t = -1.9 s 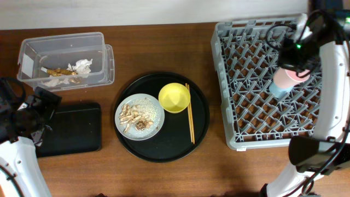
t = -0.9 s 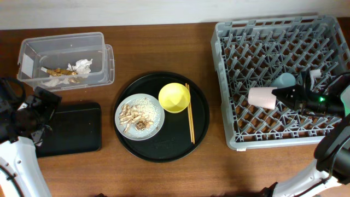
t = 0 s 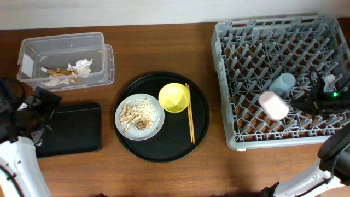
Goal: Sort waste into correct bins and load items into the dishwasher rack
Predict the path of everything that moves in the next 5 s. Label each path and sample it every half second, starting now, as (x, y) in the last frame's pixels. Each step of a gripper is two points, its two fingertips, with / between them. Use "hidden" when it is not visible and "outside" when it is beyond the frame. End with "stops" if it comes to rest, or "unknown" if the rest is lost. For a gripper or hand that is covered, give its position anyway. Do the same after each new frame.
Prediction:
pink cup: (273, 106) (276, 112) stops
yellow bowl: (174, 98) (174, 98) (174, 98) (174, 98) (174, 98) (208, 77) (246, 53) (268, 32) (263, 30) (269, 33) (271, 39)
robot's right gripper: (293, 104)/(293, 105) (303, 93)/(307, 97) (186, 69)/(198, 68) (155, 91)/(165, 90) (156, 96)/(163, 96) (158, 91)/(158, 91) (216, 38)/(216, 38) (269, 22)/(269, 22) (264, 23)/(264, 23) (273, 24)/(273, 24) (282, 30)/(282, 32)

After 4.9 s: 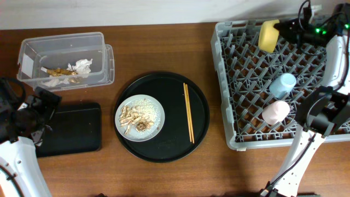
yellow bowl: (269, 36) (279, 48) (277, 48) (277, 48) (278, 50) (279, 52) stops
robot's right gripper: (275, 28)/(275, 29) (301, 37)/(304, 42) (305, 24)/(312, 29) (273, 34)/(278, 36) (287, 48)/(287, 48) (296, 32)/(296, 32) (203, 63)/(215, 62) (173, 107)/(184, 105) (179, 110)/(191, 108) stops

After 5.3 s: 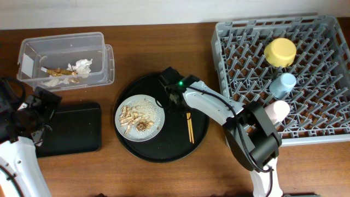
wooden chopstick: (188, 113) (181, 113) (200, 86) (214, 86) (227, 86) (231, 88) stops
wooden chopstick: (190, 114) (191, 114) (191, 115) (191, 115) (191, 115) (191, 115) (191, 115) (188, 115) (187, 115) (197, 107) (214, 93)
robot's right gripper: (177, 109)/(188, 108) (182, 109)/(182, 109) (202, 80)/(202, 80) (233, 60)/(234, 60) (217, 71)/(228, 70) (184, 97)/(192, 96) (186, 108)/(191, 107) (184, 107)/(192, 106) (183, 106)/(190, 106) (186, 106)/(189, 106) (200, 86)/(201, 86)

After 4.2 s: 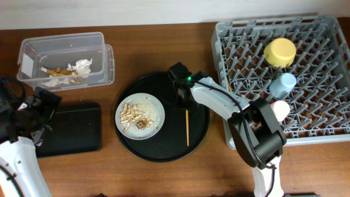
wooden chopstick: (187, 115) (204, 101) (221, 87) (238, 73) (231, 82) (232, 84) stops
robot's left gripper: (43, 128)/(55, 98) (43, 128)/(55, 98) (43, 128)/(55, 98) (43, 128)/(55, 98) (43, 128)/(55, 98) (43, 128)/(55, 98) (43, 128)/(55, 98) (75, 121)/(89, 95) (139, 114)/(167, 110) (150, 111)/(172, 111) (157, 108)/(169, 107)
robot's right gripper: (186, 106)/(189, 106) (189, 108)/(190, 108) (228, 57)/(228, 57) (236, 64)/(238, 64) (228, 68)/(248, 69) (289, 53)/(318, 67) (298, 55)/(327, 70) stops

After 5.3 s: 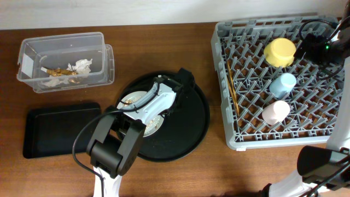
light grey plate: (140, 114) (140, 114) (141, 114) (142, 114) (142, 116) (138, 105) (132, 80) (107, 88) (81, 96) (75, 104) (74, 112)
rice and food scraps: (138, 113) (138, 113) (139, 113) (141, 113) (140, 114) (136, 105) (130, 80) (107, 90) (84, 100) (77, 111) (73, 123)
robot's left gripper: (159, 109)/(168, 109) (160, 110)/(164, 110) (165, 112)/(166, 112) (163, 113)/(170, 112) (165, 115)/(166, 115) (162, 105)/(162, 105) (157, 85)/(157, 85) (136, 73)/(136, 73) (103, 79)/(103, 79) (89, 84)/(89, 84) (78, 88)/(78, 88)

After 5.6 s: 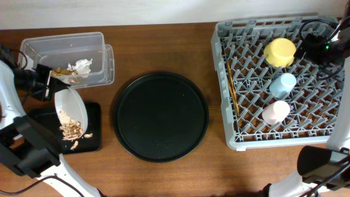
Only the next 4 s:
light grey plate: (71, 112) (66, 112) (63, 110) (62, 109) (60, 108) (62, 109) (63, 112) (88, 110) (128, 103)
rice and food scraps: (70, 129) (65, 132) (64, 133) stops
robot's left gripper: (70, 86)/(70, 86) (64, 87)/(64, 87) (62, 84)/(62, 84) (52, 84)/(52, 84) (50, 81)/(50, 81) (52, 85)/(52, 85) (55, 90)/(55, 90) (83, 82)/(83, 82) (160, 90)/(160, 90)

